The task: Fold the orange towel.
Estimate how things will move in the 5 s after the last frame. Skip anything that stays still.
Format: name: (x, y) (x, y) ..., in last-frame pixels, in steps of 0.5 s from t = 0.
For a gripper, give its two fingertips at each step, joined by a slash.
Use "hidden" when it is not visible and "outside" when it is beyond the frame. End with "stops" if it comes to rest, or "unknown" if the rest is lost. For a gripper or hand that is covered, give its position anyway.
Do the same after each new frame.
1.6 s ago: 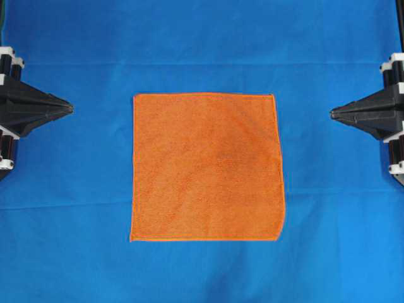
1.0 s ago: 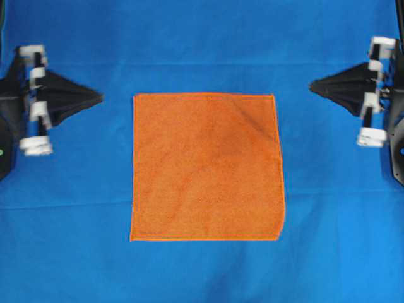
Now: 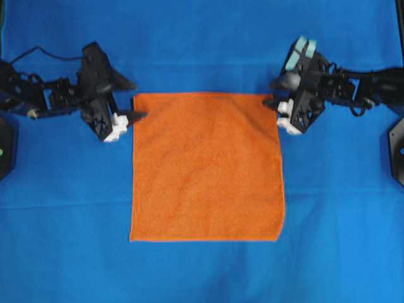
orange towel: (207, 167) (207, 167) (207, 164) (208, 166) (208, 179) (207, 190) (206, 199) stops
robot's left gripper: (136, 85)/(148, 117) (141, 99)/(142, 102) (143, 93)/(144, 96) (142, 99)/(142, 102) (137, 160)/(137, 164) (135, 216)/(134, 220) (138, 217)/(136, 228) (142, 198)/(135, 230) (146, 150)/(145, 179) (142, 152)/(142, 179) (140, 166)/(140, 169)
robot's right gripper: (261, 110)/(273, 81) (266, 105)/(269, 95) (269, 98)/(273, 88) (271, 96)/(275, 85) (275, 153)/(276, 141) (273, 208)/(272, 195) (274, 228)/(273, 215) (270, 228)/(268, 189) (269, 178)/(275, 143) (270, 183)/(277, 150) (273, 179)/(275, 168)

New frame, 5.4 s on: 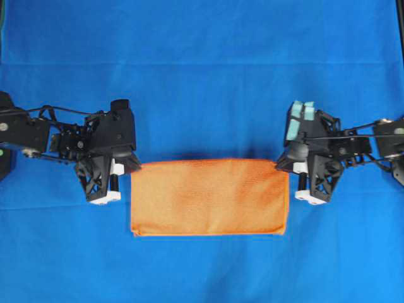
orange towel: (210, 197) (219, 169) (225, 143) (229, 125) (244, 126) (253, 129) (239, 134) (225, 139) (224, 137) (218, 138) (210, 140)
robot's left gripper: (141, 165)/(141, 169) (138, 168)/(137, 171) (153, 173)/(153, 177) (207, 207)/(206, 211) (225, 211)/(224, 215) (278, 210)/(277, 213) (255, 208)/(254, 211) (205, 208)/(204, 211) (204, 206)/(201, 222) (186, 200)/(177, 237) (150, 169)/(142, 207)
robot's right gripper: (276, 173)/(277, 161) (285, 158)/(286, 145) (277, 114)/(280, 101) (239, 59)/(244, 46) (219, 52)/(223, 39) (265, 50)/(270, 38) (237, 59)/(241, 47) (207, 61)/(211, 49) (205, 67)/(211, 45) (210, 71)/(222, 34) (251, 90)/(263, 51)

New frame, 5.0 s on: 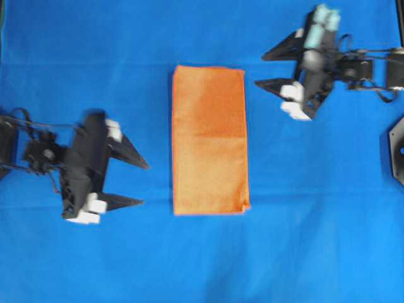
orange towel: (210, 140) (210, 140) (210, 140) (210, 140) (210, 140) (208, 133) (208, 128) (208, 124) (208, 137) (208, 150) (208, 153)
robot's left gripper: (150, 168)/(142, 207) (123, 124)/(119, 163) (134, 96)/(137, 132) (165, 58)/(176, 88) (178, 60)/(189, 84) (183, 71)/(185, 74) (184, 59)/(185, 62) (188, 58)/(189, 61) (187, 82)/(188, 86) (181, 134)/(181, 138) (180, 164)/(180, 171)
robot's right gripper: (251, 90)/(263, 52) (284, 133)/(286, 91) (263, 107)/(271, 69) (232, 83)/(245, 51) (233, 88)/(245, 62) (236, 87)/(241, 77) (242, 69)/(247, 58) (243, 61)/(248, 50) (242, 87)/(246, 74) (241, 135)/(243, 123) (237, 172)/(239, 160)

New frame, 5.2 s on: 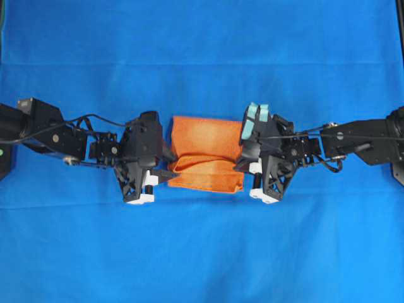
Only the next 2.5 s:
robot's left gripper: (180, 160)/(179, 176) (180, 150)/(179, 178) (139, 131)/(137, 162) (81, 116)/(77, 150) (68, 117)/(65, 149) (68, 117)/(65, 149)
robot's right gripper: (235, 174)/(237, 162) (232, 184)/(238, 149) (264, 164)/(266, 123) (317, 146)/(317, 105) (328, 151)/(327, 112) (328, 151)/(327, 112)

